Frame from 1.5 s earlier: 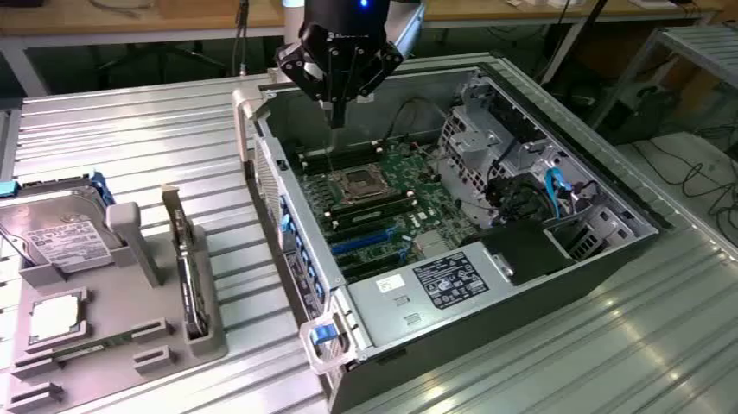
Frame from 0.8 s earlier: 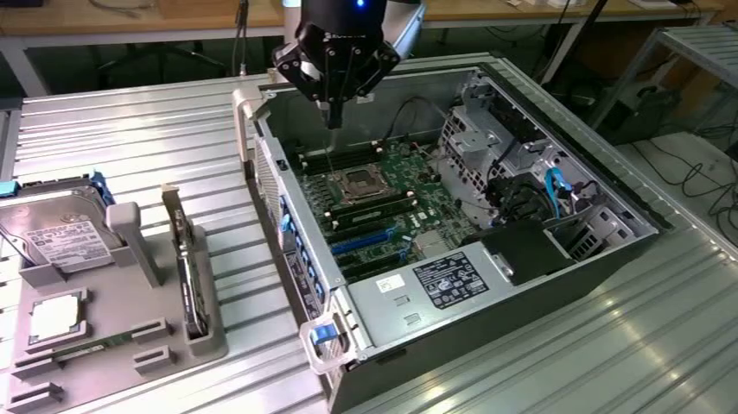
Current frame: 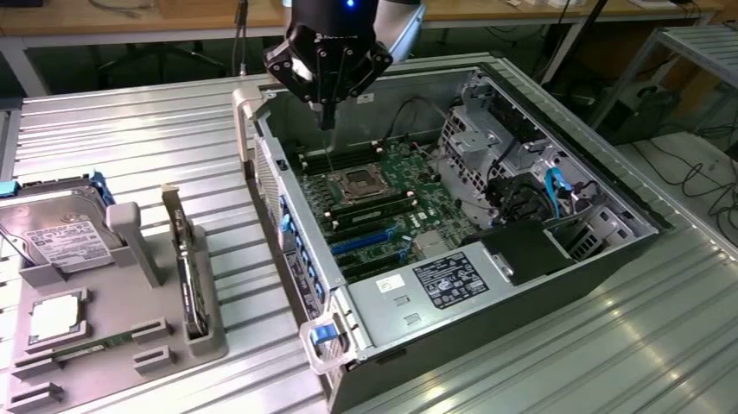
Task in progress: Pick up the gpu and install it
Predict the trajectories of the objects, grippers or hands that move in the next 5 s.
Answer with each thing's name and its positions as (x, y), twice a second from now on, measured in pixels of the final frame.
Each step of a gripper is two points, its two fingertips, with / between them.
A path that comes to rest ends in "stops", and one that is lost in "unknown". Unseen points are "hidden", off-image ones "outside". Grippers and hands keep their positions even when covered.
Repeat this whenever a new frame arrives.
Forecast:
gripper: (326, 124)/(326, 124) (320, 125)/(320, 125) (317, 126)/(316, 126) (313, 126)/(312, 127) (309, 127)/(308, 127) (305, 128)/(304, 128) (301, 128)/(301, 129) (297, 129)/(296, 129) (290, 130)/(290, 130) (284, 131)/(284, 131) (278, 132)/(278, 132)

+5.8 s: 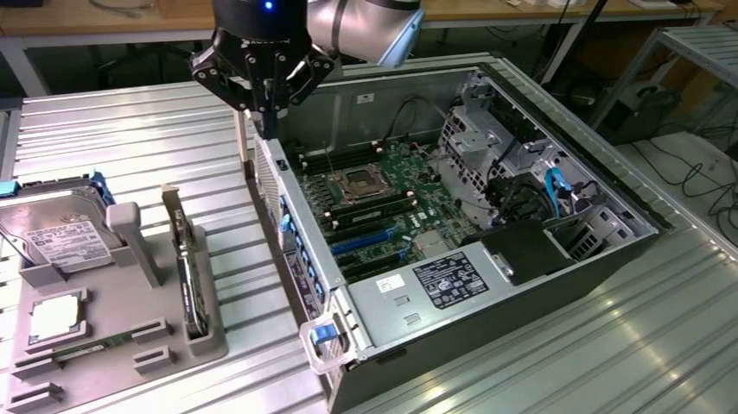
gripper: (272, 133)/(271, 133) (268, 134)/(267, 134) (263, 135)/(262, 135) (258, 136)/(258, 136) (253, 137)/(252, 137) (248, 137)/(248, 137) (244, 138)/(243, 138) (239, 139)/(239, 139) (234, 140)/(233, 140) (228, 141)/(228, 141) (222, 142)/(221, 142)

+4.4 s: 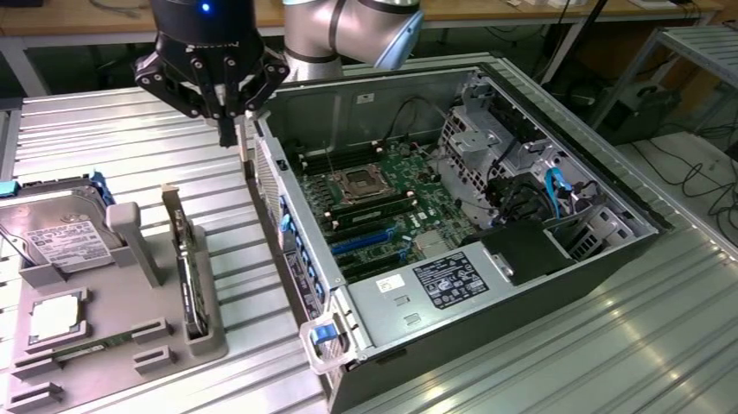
gripper: (229, 141)/(229, 141) (223, 142)/(223, 142) (217, 143)/(216, 143) (210, 144)/(209, 144) (204, 145)/(203, 145) (198, 146)/(198, 146) (192, 147)/(192, 147) (185, 148)/(184, 149) (178, 150)/(177, 150) (168, 152)/(167, 153) (157, 156)/(157, 156)

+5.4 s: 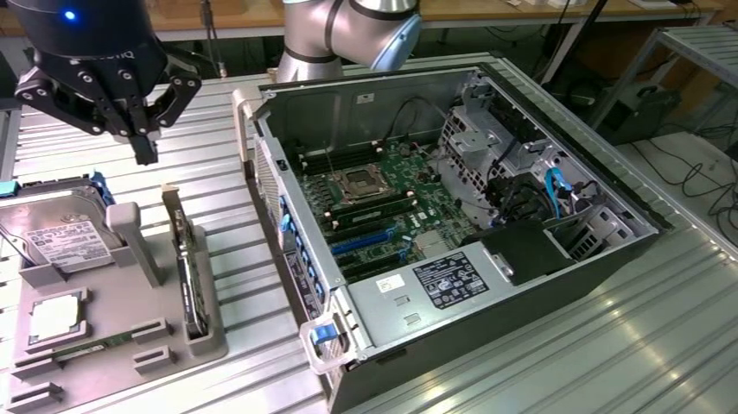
gripper: (149, 158)/(148, 158) (137, 162)/(137, 162) (130, 164)/(129, 164) (130, 164)/(129, 164) (130, 164)/(129, 164) (136, 164)/(123, 165) (147, 161)/(111, 167) (161, 159)/(94, 169) (164, 169)/(98, 180) (166, 177)/(101, 188) (168, 181)/(103, 192)

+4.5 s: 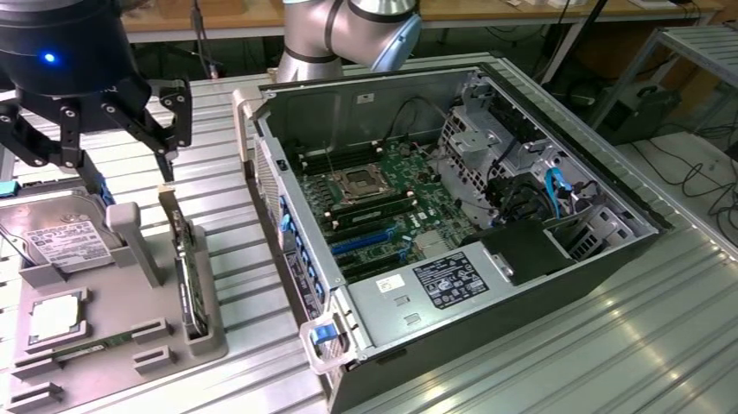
gripper: (166, 177)/(101, 188) (168, 181)/(103, 192) (169, 186)/(105, 197) (169, 187)/(105, 198) (169, 187)/(105, 198) (170, 189)/(106, 201) (171, 194)/(107, 206) (173, 201)/(109, 212) (174, 207)/(111, 220) (176, 216)/(114, 229) (180, 221)/(119, 236)

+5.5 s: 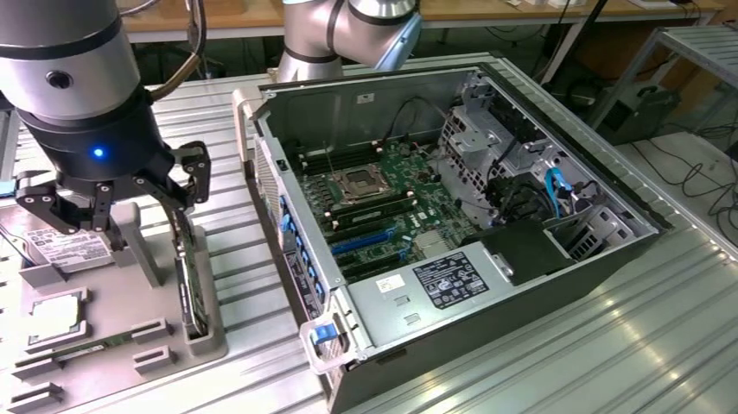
gripper: (182, 228)/(122, 244) (184, 234)/(125, 250) (184, 242)/(126, 258) (185, 248)/(128, 265) (187, 253)/(131, 270) (192, 257)/(137, 274) (196, 261)/(143, 278) (198, 266)/(146, 283) (202, 271)/(151, 288) (204, 277)/(154, 294) (206, 282)/(157, 299)

